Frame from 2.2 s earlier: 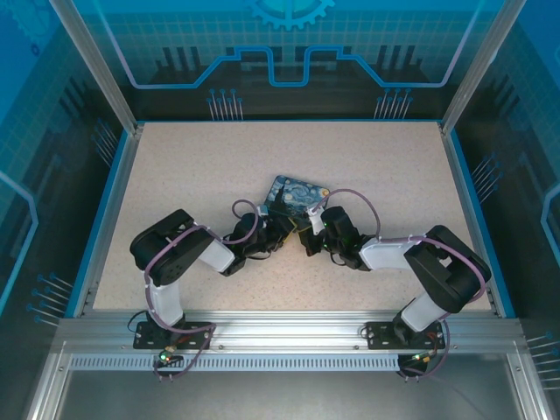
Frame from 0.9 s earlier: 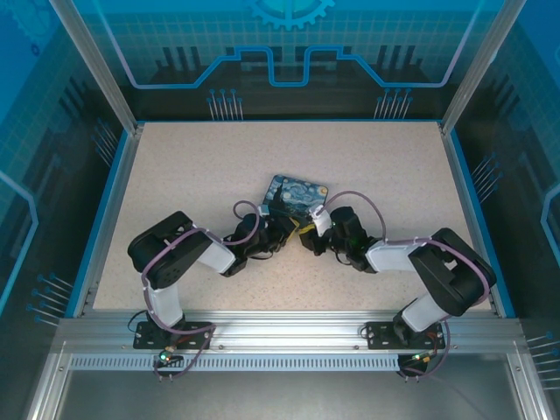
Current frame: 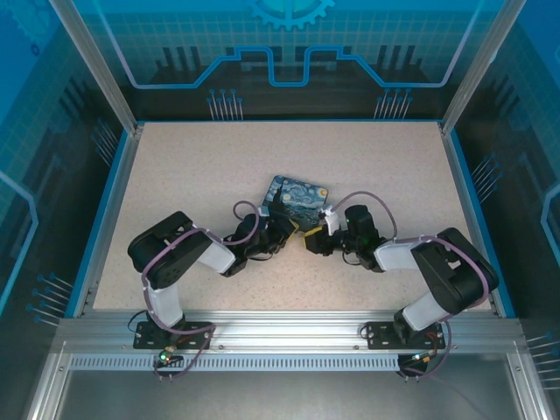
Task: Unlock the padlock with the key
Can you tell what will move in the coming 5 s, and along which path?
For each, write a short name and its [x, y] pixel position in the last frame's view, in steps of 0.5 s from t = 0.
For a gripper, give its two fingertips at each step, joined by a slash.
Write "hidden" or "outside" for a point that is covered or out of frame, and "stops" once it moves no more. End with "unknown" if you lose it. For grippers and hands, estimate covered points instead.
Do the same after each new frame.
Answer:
robot's right gripper: [302, 238]/[306, 235] [299, 235]/[301, 234] [299, 233]/[299, 233] [298, 230]/[300, 229] [302, 232]/[308, 230] [302, 232]/[309, 230] [300, 226]/[305, 224] [302, 228]/[306, 227] [304, 227]/[306, 226] [303, 226]/[303, 226] [302, 229]/[302, 229]

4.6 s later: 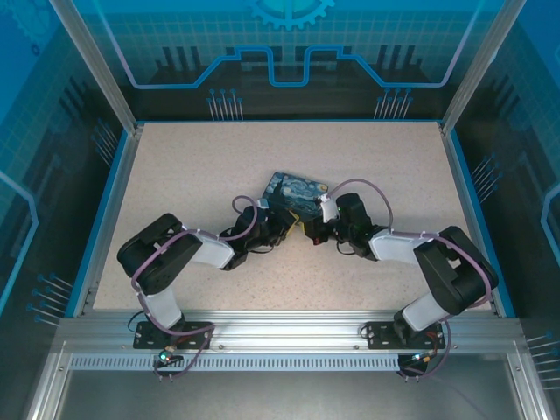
robot's left gripper: [295, 222]/[296, 219] [295, 227]/[297, 224] [284, 237]/[291, 224] [282, 236]/[286, 227] [291, 233]/[293, 225] [292, 231]/[293, 227] [293, 228]/[294, 226] [293, 225]/[293, 225] [283, 222]/[285, 218] [277, 226]/[280, 221] [276, 228]/[279, 223]
robot's right gripper: [302, 225]/[302, 225] [302, 231]/[302, 231] [298, 237]/[298, 237] [298, 239]/[298, 239] [297, 238]/[297, 238] [298, 237]/[298, 237] [298, 234]/[304, 234] [305, 234]/[315, 233] [299, 236]/[310, 234] [294, 230]/[305, 227] [296, 228]/[299, 227]

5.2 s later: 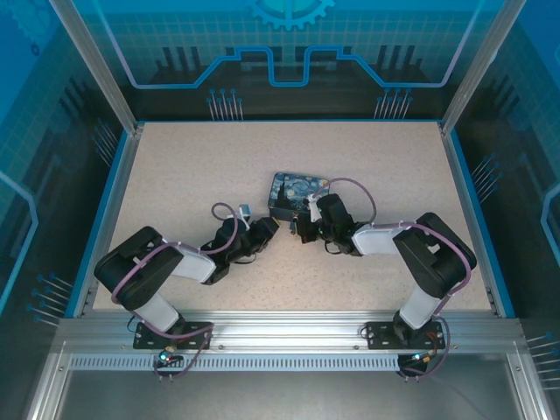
small key: [292, 233] [293, 233] hidden hidden hidden hidden [305, 227] [303, 227] hidden hidden hidden
robot's left gripper: [275, 228]/[279, 223] [276, 231]/[283, 224] [282, 230]/[294, 225] [286, 226]/[299, 223] [291, 223]/[303, 220] [297, 224]/[303, 222] [299, 223]/[299, 223] [293, 221]/[293, 221] [287, 215]/[287, 215] stops
robot's right gripper: [297, 225]/[298, 225] [302, 230]/[309, 228] [314, 221]/[325, 219] [323, 221]/[334, 220] [326, 222]/[337, 221] [327, 223]/[339, 222] [327, 224]/[338, 222] [321, 237]/[337, 226] [303, 230]/[315, 213] [295, 230]/[300, 213] [293, 222]/[297, 212]

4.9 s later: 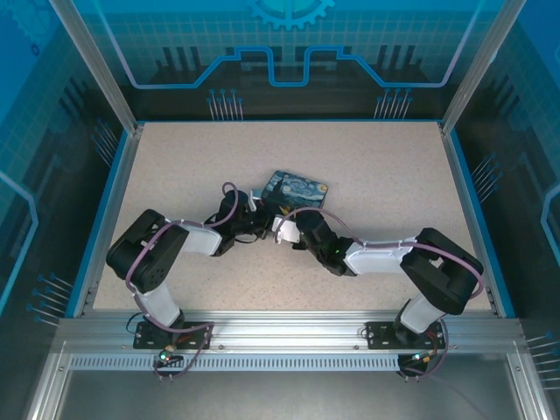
robot's left gripper: [286, 216]/[286, 215] [285, 214]/[286, 214] [285, 212]/[285, 212] [282, 219]/[286, 210] [283, 220]/[286, 213] [285, 220]/[287, 213] [278, 227]/[282, 218] [281, 236]/[285, 226] [279, 232]/[283, 222] [280, 227]/[284, 219] [282, 227]/[285, 217]
robot's right gripper: [293, 223]/[296, 211] [295, 221]/[297, 214] [296, 215]/[296, 214] [296, 221]/[296, 221] [298, 224]/[298, 224] [299, 224]/[299, 224] [296, 225]/[296, 225] [295, 225]/[295, 225] stops

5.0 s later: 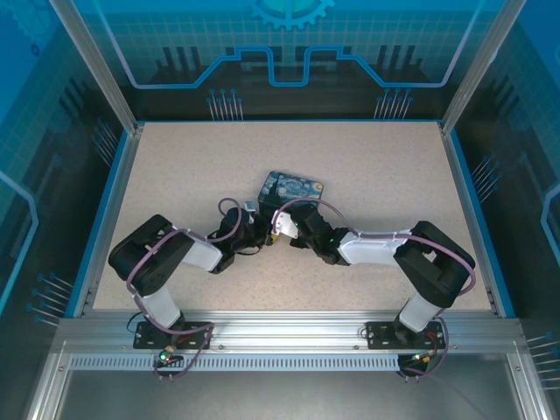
robot's left gripper: [282, 227]/[285, 217] [284, 222]/[285, 217] [285, 220]/[285, 219] [284, 221]/[285, 220] [286, 221]/[286, 220] [285, 227]/[287, 224] [275, 235]/[280, 224] [264, 231]/[271, 221] [244, 215]/[255, 206] [240, 191]/[253, 183] [238, 185]/[250, 176]
robot's right gripper: [294, 221]/[294, 221] [294, 224]/[294, 224] [294, 225]/[294, 225] [293, 227]/[293, 227] [294, 227]/[294, 227] [294, 233]/[294, 233] [289, 234]/[289, 234] [288, 235]/[288, 235] [289, 234]/[289, 234] [299, 234]/[306, 233] [284, 234]/[298, 228]

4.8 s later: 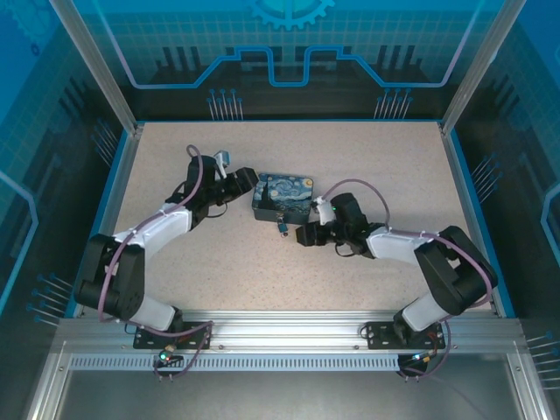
small blue padlock: [282, 227] hidden hidden hidden hidden hidden hidden [293, 227] stops
robot's left gripper: [244, 185]/[256, 177] [223, 198]/[234, 187] [215, 205]/[226, 194] [213, 208]/[225, 197] [213, 209]/[224, 198] [212, 212]/[224, 202] [257, 204]/[269, 197] [274, 202]/[287, 195] [273, 206]/[285, 200] [270, 210]/[282, 204] [271, 211]/[282, 205]
robot's right gripper: [296, 234]/[306, 230] [275, 230]/[291, 222] [281, 234]/[294, 226] [275, 232]/[287, 225] [277, 231]/[284, 227] [285, 233]/[291, 230] [285, 233]/[289, 231] [288, 234]/[292, 232] [293, 232]/[296, 231] stops

